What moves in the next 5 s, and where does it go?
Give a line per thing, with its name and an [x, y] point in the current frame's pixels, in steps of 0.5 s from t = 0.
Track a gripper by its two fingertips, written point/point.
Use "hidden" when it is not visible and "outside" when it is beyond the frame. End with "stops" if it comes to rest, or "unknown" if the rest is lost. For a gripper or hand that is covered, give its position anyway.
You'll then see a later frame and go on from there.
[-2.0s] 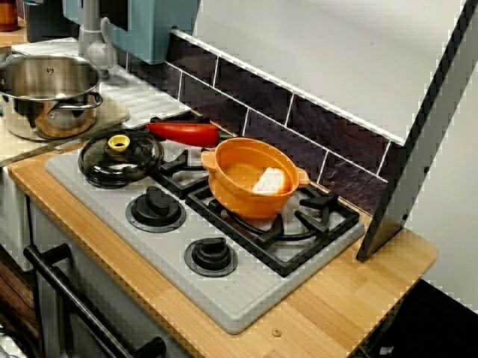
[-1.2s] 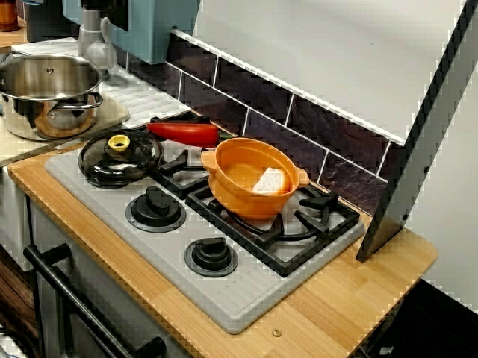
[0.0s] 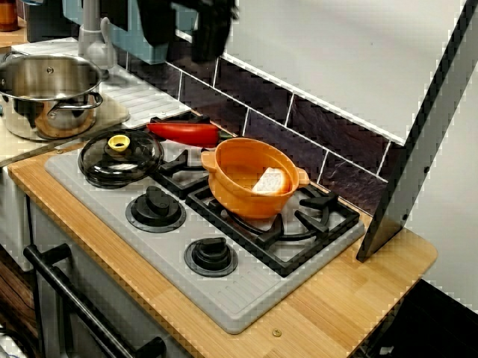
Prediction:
black robot gripper: [155, 43]/[204, 60] [200, 67]/[244, 88] [223, 95]/[268, 116] [249, 131]/[291, 156] [251, 141]/[294, 166] [249, 145]/[292, 170] [254, 157]/[294, 184] [262, 165]/[300, 193] [271, 175]/[306, 205] [276, 184]/[305, 213] [279, 192]/[302, 217]

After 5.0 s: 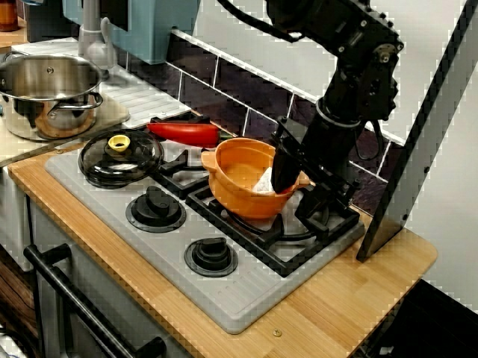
black robot gripper: [279, 192]/[302, 217] [287, 198]/[297, 205] [282, 192]/[297, 203] [274, 182]/[305, 209] [277, 184]/[310, 216] [283, 190]/[314, 222] [289, 198]/[320, 230] [287, 195]/[318, 226] [278, 179]/[311, 210] [270, 169]/[306, 197] [270, 142]/[304, 167]

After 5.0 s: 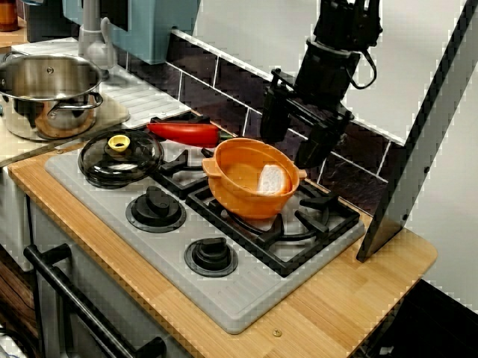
black robot gripper: [270, 142]/[304, 167] [250, 104]/[282, 127] [226, 73]/[259, 95] [234, 89]/[267, 113] [229, 92]/[264, 115] [209, 84]/[246, 104] [198, 91]/[234, 112] [193, 106]/[228, 129] [206, 136]/[238, 161] [206, 141]/[238, 165] [208, 142]/[237, 164]

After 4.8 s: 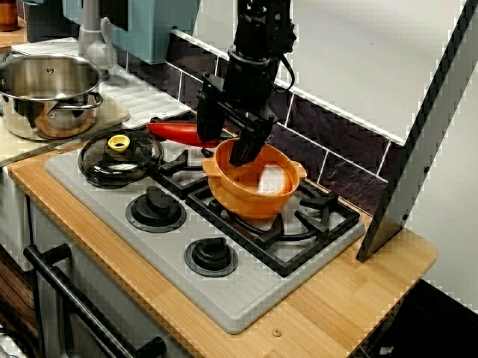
orange pot: [253, 178] [253, 178] [254, 178] [254, 178] [255, 178] [258, 178] [264, 181] [267, 185] [266, 184] [266, 187] [265, 191]
white and orange toy sushi: [274, 181] [274, 181] [275, 181] [275, 181] [276, 179] [280, 179] [286, 182] [290, 184] [289, 180] [286, 183] [283, 187]
black robot gripper: [206, 141]/[238, 165] [210, 144]/[235, 163] [215, 148]/[231, 161] [219, 151]/[228, 159] [221, 153]/[229, 160] [223, 153]/[232, 161] [229, 157]/[238, 165] [231, 162]/[241, 169] [228, 164]/[240, 172] [221, 165]/[244, 179] [214, 164]/[248, 185]

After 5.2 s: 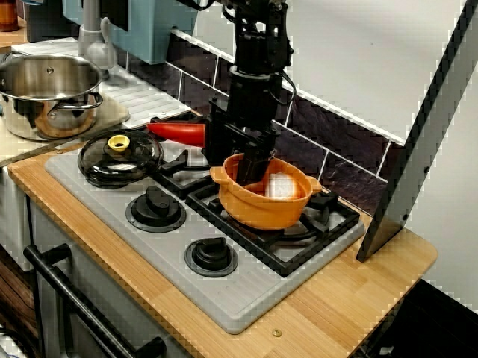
orange pot: [265, 191] [260, 189] [256, 187] [257, 188] [257, 189] [257, 186] [265, 178] [273, 170] [272, 174] [273, 177] [272, 181]
white and orange toy sushi: [283, 187] [279, 185] [276, 184] [277, 184] [277, 184] [277, 182] [285, 174] [292, 166] [292, 171] [293, 174] [292, 177]
black robot gripper: [213, 164]/[246, 184] [215, 165]/[236, 178] [221, 168]/[231, 175] [222, 168]/[232, 175] [222, 168]/[232, 175] [222, 166]/[232, 173] [229, 158]/[239, 166] [236, 151]/[246, 158] [236, 154]/[246, 162] [237, 157]/[246, 165] [237, 160]/[246, 167]

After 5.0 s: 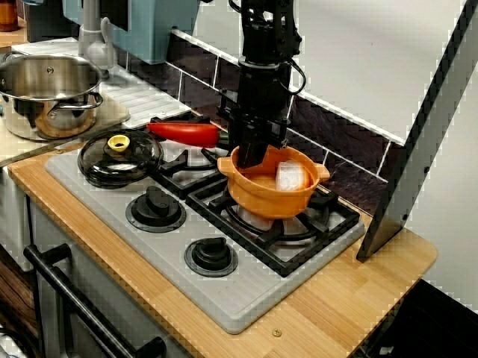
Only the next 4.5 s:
black robot gripper: [237, 160]/[246, 167] [233, 162]/[249, 171] [224, 159]/[256, 177] [225, 143]/[256, 158] [223, 120]/[255, 133] [225, 107]/[260, 121] [234, 119]/[271, 137] [238, 124]/[276, 142] [241, 140]/[279, 161] [238, 142]/[276, 163]

